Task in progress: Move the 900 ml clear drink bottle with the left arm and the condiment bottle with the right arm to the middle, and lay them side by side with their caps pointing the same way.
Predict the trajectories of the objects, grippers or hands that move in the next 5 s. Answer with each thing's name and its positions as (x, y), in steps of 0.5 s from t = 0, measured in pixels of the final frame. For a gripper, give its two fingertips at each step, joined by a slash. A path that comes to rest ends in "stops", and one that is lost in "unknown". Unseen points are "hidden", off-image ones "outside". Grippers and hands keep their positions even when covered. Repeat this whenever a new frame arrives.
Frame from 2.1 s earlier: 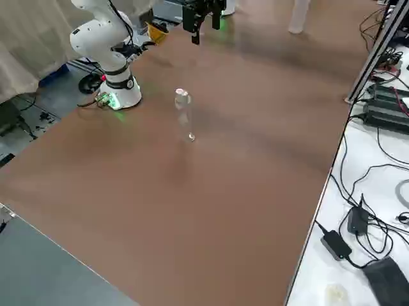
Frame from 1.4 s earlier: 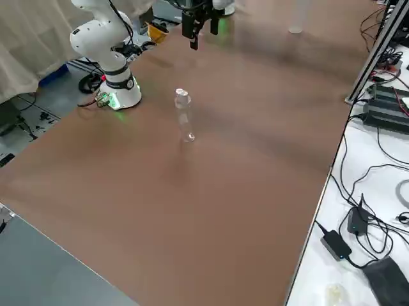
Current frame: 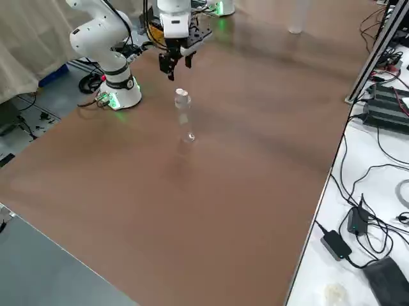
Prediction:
small clear condiment bottle with white cap: (185, 115) (185, 115) (185, 115) (185, 115) (185, 115) (185, 116) (190, 112) (202, 101) (215, 91) (234, 77) (253, 64)
clear drink bottle with blue cap: (300, 10) (300, 10) (300, 10) (300, 10) (300, 9) (301, 8) (301, 9) (299, 13) (297, 18) (294, 24) (292, 30)
left gripper: (172, 80)/(189, 68) (174, 89)/(191, 76) (174, 94)/(190, 82) (175, 99)/(190, 88) (176, 103)/(189, 93) (178, 102)/(187, 94) (184, 96)/(191, 90) (196, 82)/(205, 78) (208, 68)/(219, 66) (229, 55)/(239, 54) (250, 43)/(259, 42)

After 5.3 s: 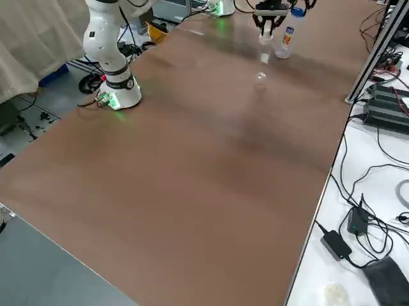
left gripper: (262, 35)/(271, 35) (260, 35)/(269, 35) (259, 35)/(267, 36) (259, 37)/(268, 37) (261, 39)/(270, 39) (261, 40)/(272, 40) (258, 39)/(275, 39) (258, 37)/(278, 34) (262, 35)/(277, 28) (266, 33)/(273, 23) (271, 31)/(267, 22)
right gripper: (291, 11)/(304, 15) (288, 11)/(304, 16) (286, 11)/(305, 16) outside outside outside (291, 4)/(297, 2) (288, 8)/(300, 6) (286, 14)/(301, 10) (286, 16)/(296, 12) (286, 17)/(295, 12)

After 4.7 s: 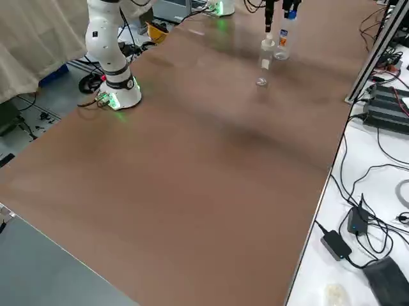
left gripper: (268, 32)/(271, 21) (273, 31)/(264, 23) (276, 31)/(262, 25) (279, 31)/(260, 29) (281, 33)/(260, 32) (280, 38)/(260, 37) (278, 42)/(260, 41) (275, 42)/(260, 41) (271, 42)/(261, 41) (269, 41)/(262, 39) (268, 37)/(265, 34)
right gripper: (286, 17)/(295, 12) (286, 17)/(295, 12) (287, 13)/(297, 11) (289, 9)/(300, 10) (290, 7)/(302, 10) (290, 9)/(302, 13) (290, 12)/(302, 15) (292, 12)/(303, 15) (293, 12)/(305, 16) (293, 13)/(305, 16) outside

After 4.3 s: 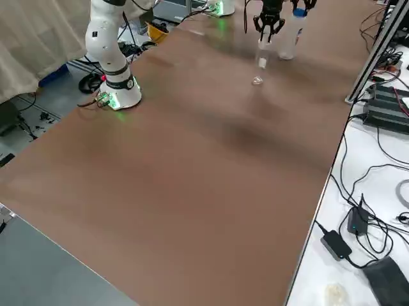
small clear condiment bottle with white cap: (261, 59) (263, 56) (264, 52) (264, 51) (263, 52) (265, 53) (269, 55) stops
left gripper: (269, 42)/(261, 41) (268, 39)/(263, 36) (268, 35)/(266, 31) (266, 34)/(267, 29) (264, 35)/(267, 30) (266, 37)/(269, 31) (270, 38)/(272, 32) (273, 40)/(275, 33) (272, 40)/(276, 31) (276, 30)/(280, 18) (260, 32)/(268, 19)

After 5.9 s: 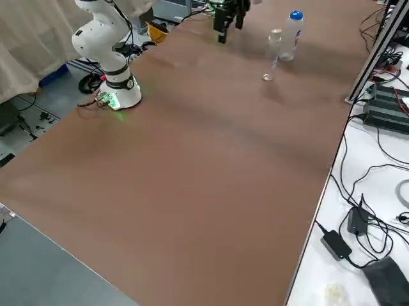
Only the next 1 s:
left gripper: (222, 43)/(239, 29) (215, 46)/(232, 32) (207, 49)/(226, 34)

